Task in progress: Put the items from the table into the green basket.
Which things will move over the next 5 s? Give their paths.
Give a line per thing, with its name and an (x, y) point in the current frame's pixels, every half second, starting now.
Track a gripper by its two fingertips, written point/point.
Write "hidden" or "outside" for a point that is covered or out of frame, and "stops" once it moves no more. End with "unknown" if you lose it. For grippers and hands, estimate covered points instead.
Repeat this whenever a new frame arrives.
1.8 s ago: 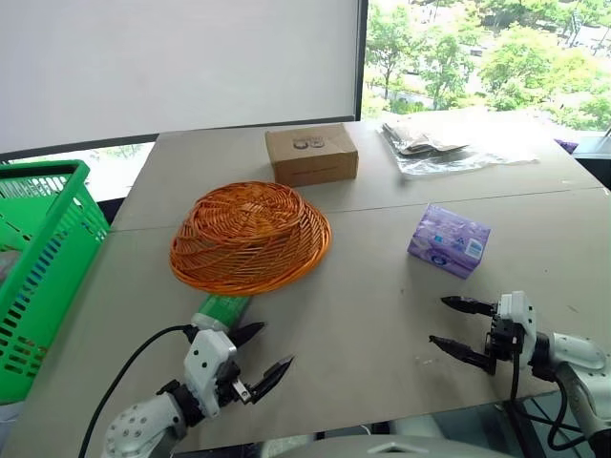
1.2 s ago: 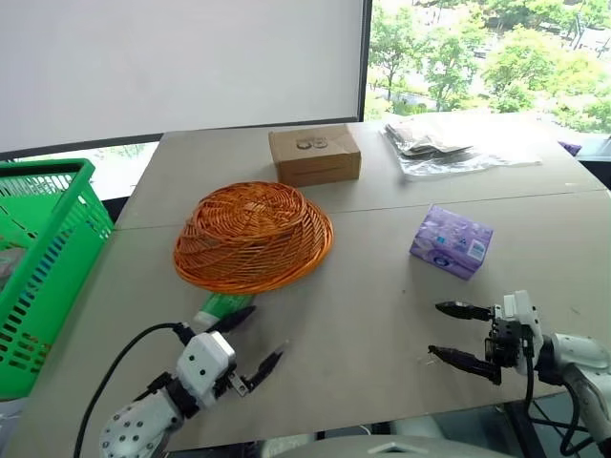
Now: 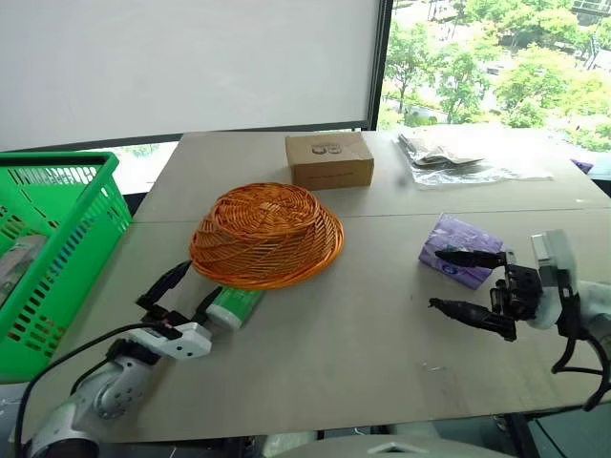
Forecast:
orange wicker basket: (266, 236) (280, 233) (286, 234) (272, 190) (240, 105) (259, 90) (247, 120) (244, 130) (238, 129) (239, 126) (249, 121)
green and blue canister: (247, 287) (263, 282) (274, 284) (290, 287) (299, 289) (279, 294) (270, 295) (268, 294) (269, 295) hidden hidden
purple tissue pack: (461, 251) (474, 258) (481, 261) (490, 266) (494, 269) (473, 259) (461, 252) (457, 248) (454, 244) (457, 247) (465, 253)
left gripper: (191, 260)/(225, 284) (184, 242)/(220, 265) (211, 239)/(229, 259) (207, 207)/(216, 221) (199, 152)/(210, 156) (251, 126)/(261, 125) (250, 181)/(257, 182) (257, 249)/(273, 253) (258, 286)/(284, 295) outside outside
right gripper: (434, 253)/(429, 302) (444, 230)/(436, 267) (442, 222)/(435, 259) (437, 216)/(431, 252) (427, 215)/(419, 250) (420, 221)/(407, 255) (424, 222)/(410, 256) (429, 242)/(422, 282) (432, 257)/(431, 305) (418, 239)/(416, 290) (397, 206)/(391, 257)

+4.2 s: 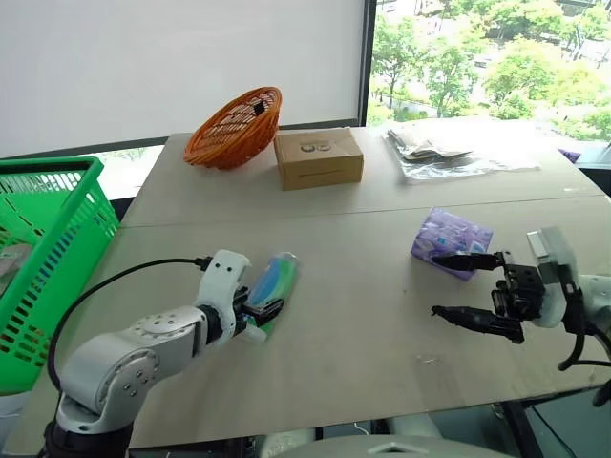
orange wicker basket: (234, 129) (243, 124) (252, 119) (261, 117) (236, 124) (211, 131) (200, 133) (217, 129) stops
green and blue canister: (268, 296) hidden hidden (3, 281) hidden hidden hidden hidden hidden hidden hidden
purple tissue pack: (452, 243) (460, 249) (469, 255) (476, 260) (457, 250) (438, 241) (432, 232) (449, 219) (442, 214) (355, 185) (314, 173)
left gripper: (256, 290)/(284, 302) outside outside outside outside outside (253, 225)/(274, 261) (236, 222)/(262, 259) (238, 214)/(266, 248) (277, 199)/(301, 211) (294, 181)/(315, 185)
right gripper: (432, 259)/(432, 309) (410, 226)/(406, 276) (388, 193)/(380, 244) (367, 173)/(358, 227) (401, 197)/(385, 242) (436, 220)/(412, 258) (455, 226)/(429, 257) (458, 214)/(437, 232) (449, 209)/(431, 222) (373, 181)/(354, 191) (339, 171)/(317, 183)

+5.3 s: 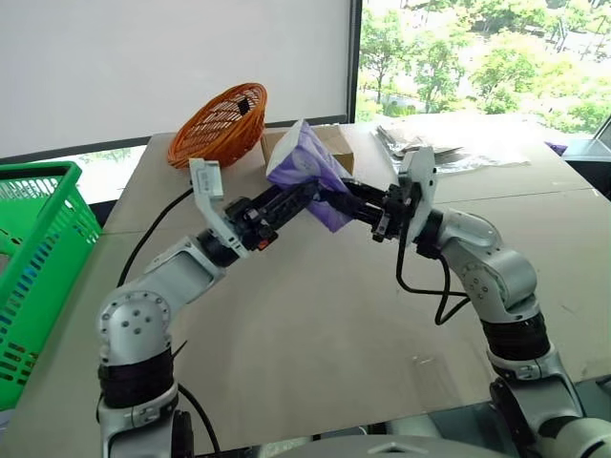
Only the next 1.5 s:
purple tissue pack: (311, 176) (205, 143) (98, 111) (6, 126)
left gripper: (298, 177)/(319, 181) (194, 145)/(213, 149) (89, 113)/(107, 118) outside
right gripper: (334, 179)/(313, 192) (335, 185)/(321, 212) (336, 190)/(329, 232) (334, 186)/(331, 236)

